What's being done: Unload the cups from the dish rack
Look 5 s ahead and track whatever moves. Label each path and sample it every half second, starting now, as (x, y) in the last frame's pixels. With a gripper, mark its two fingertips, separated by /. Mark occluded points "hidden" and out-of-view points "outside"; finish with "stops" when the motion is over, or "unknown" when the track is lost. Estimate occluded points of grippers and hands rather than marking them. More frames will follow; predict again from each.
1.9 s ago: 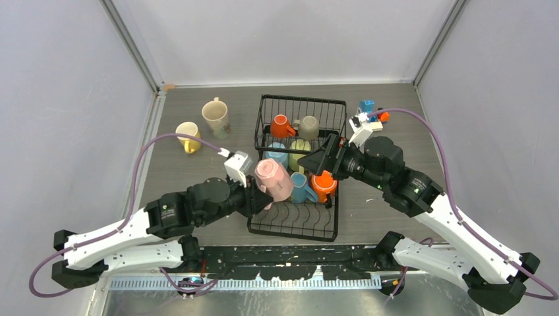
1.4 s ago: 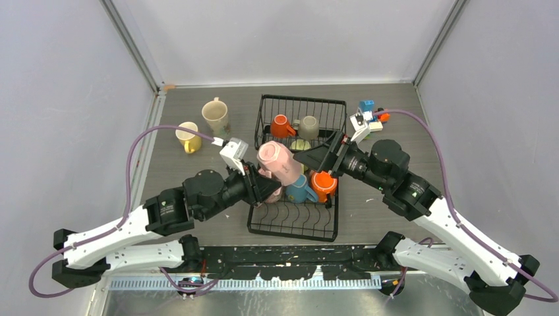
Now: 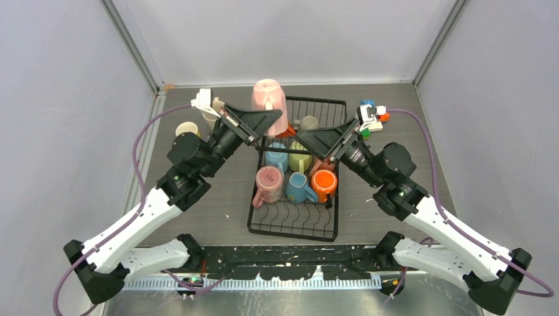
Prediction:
light pink faceted mug: (269, 106) (273, 96) (278, 86) (282, 76) (281, 78) (281, 76) (284, 74) (303, 78) (356, 101) (390, 131) (390, 147)
robot's left gripper: (280, 111)/(280, 110) (291, 85)/(290, 84) (287, 77)/(286, 76) (288, 78)/(287, 77) (289, 83)/(287, 82) (287, 87)/(284, 85) (287, 100)/(276, 92) (272, 109)/(268, 104) (276, 121)/(280, 115) (285, 126)/(292, 122) (287, 134)/(295, 132)
robot's right gripper: (298, 131)/(298, 137) (298, 110)/(295, 117) (310, 74)/(298, 84) (313, 63)/(295, 72) (301, 65)/(294, 69) (297, 69)/(295, 71) (298, 63)/(295, 65) (310, 64)/(309, 66) (360, 87)/(362, 89) (384, 115)/(387, 117) (389, 145)/(392, 147)

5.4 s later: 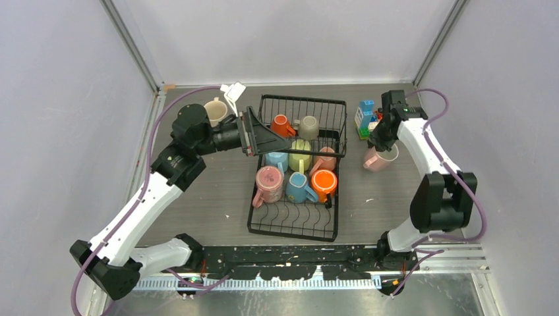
robot's left gripper: (283, 143)/(291, 143) (281, 147)/(289, 147) (280, 151)/(289, 150) (273, 158)/(284, 159) (259, 171)/(275, 173) (245, 184)/(271, 190) (249, 179)/(274, 189) (253, 186)/(273, 198) (257, 198)/(267, 204) (263, 204)/(268, 206) (264, 206)/(269, 208)
robot's right gripper: (372, 148)/(374, 149) (368, 149)/(370, 150) (363, 145)/(370, 150) (357, 141)/(375, 152) (361, 132)/(384, 148) (364, 129)/(387, 145) (362, 130)/(385, 146) (362, 133)/(384, 149) (360, 137)/(382, 153) stops

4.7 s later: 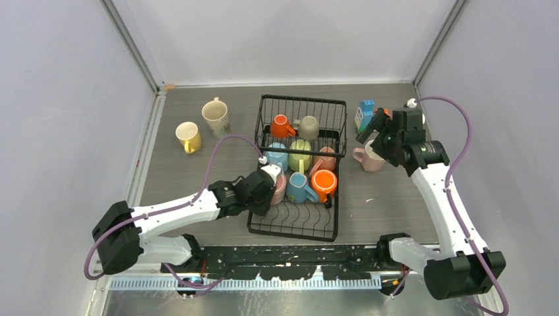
robot's left gripper: (265, 205)/(268, 207) (262, 208)/(267, 210) (261, 205)/(271, 209) (264, 200)/(270, 202) (263, 200)/(267, 201) (256, 205)/(259, 206) (254, 206)/(257, 207) (253, 207)/(257, 208) (257, 208)/(261, 209) (262, 208)/(266, 208) (267, 205)/(270, 204)
robot's right gripper: (359, 138)/(381, 153) (358, 138)/(380, 153) (358, 138)/(380, 153) (355, 141)/(377, 156) (352, 141)/(374, 156) (347, 141)/(369, 155) (343, 145)/(366, 158) (349, 145)/(372, 161) (361, 150)/(383, 168) (339, 177)/(360, 191) (298, 181)/(318, 191)

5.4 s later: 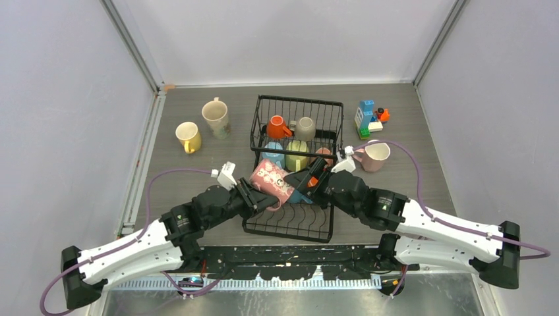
pink patterned mug: (273, 182) (271, 179) (269, 174) (268, 168) (278, 143) (298, 111) (355, 99) (407, 123) (417, 130) (414, 129) (409, 130)
robot's left gripper: (275, 200)/(277, 198) (279, 196)/(281, 194) (276, 190)/(276, 187) (277, 190)/(274, 179) (274, 185)/(268, 174) (269, 185)/(265, 179) (265, 189)/(266, 186) (269, 193)/(277, 195) (274, 201)/(283, 203) stops
robot's right gripper: (285, 178)/(301, 190) (276, 172)/(284, 180) (267, 165)/(269, 168) (265, 158)/(267, 160) (265, 139)/(268, 141) (295, 101)/(298, 103) (354, 78)/(357, 81) (408, 109)/(411, 113) (412, 130)/(415, 133) (410, 118)/(412, 121) (401, 123)/(403, 127)

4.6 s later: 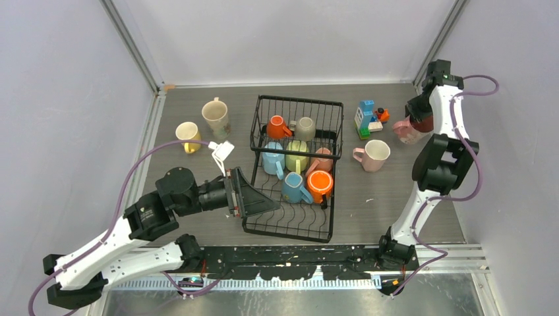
pink patterned mug: (413, 128) (407, 130) (402, 132) stops
robot's left gripper: (273, 201)/(281, 204) (274, 202)/(282, 205) (273, 203)/(281, 205) (272, 204)/(279, 206) (271, 204)/(281, 206) (240, 174)/(260, 178) (212, 152)/(243, 148) (245, 177)/(273, 175) (273, 192)/(302, 192) (278, 187)/(306, 185) (274, 183)/(301, 179)
robot's right gripper: (408, 118)/(410, 121) (400, 123)/(402, 126) (392, 124)/(394, 127) (392, 120)/(399, 130) (407, 93)/(421, 116) (385, 93)/(403, 117) (368, 101)/(389, 122) (359, 111)/(381, 129) (357, 115)/(379, 132) (360, 120)/(383, 136) (362, 139)/(385, 153)

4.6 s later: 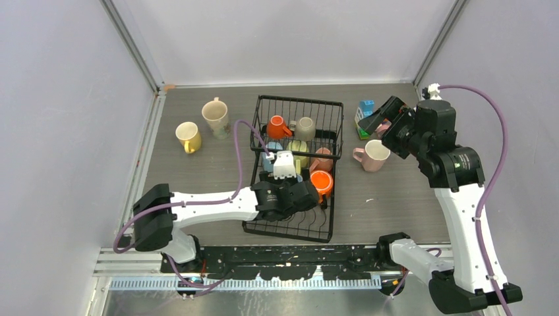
robot's left gripper: (277, 186)/(304, 183) (273, 184)/(300, 181) (274, 186)/(299, 188) (278, 185)/(303, 189) (280, 185)/(299, 188) (276, 189)/(300, 194) (274, 188)/(299, 194) (275, 183)/(300, 190) (280, 180)/(300, 185) (277, 183)/(297, 190) (276, 187)/(297, 193)
robot's right gripper: (361, 123)/(383, 139) (362, 143)/(386, 158) (361, 145)/(385, 160) (360, 147)/(384, 160) (359, 147)/(383, 161) (358, 148)/(382, 162) (357, 150)/(381, 164) (356, 152)/(380, 166) (356, 152)/(379, 166) (356, 153)/(379, 166) (353, 157)/(375, 171)

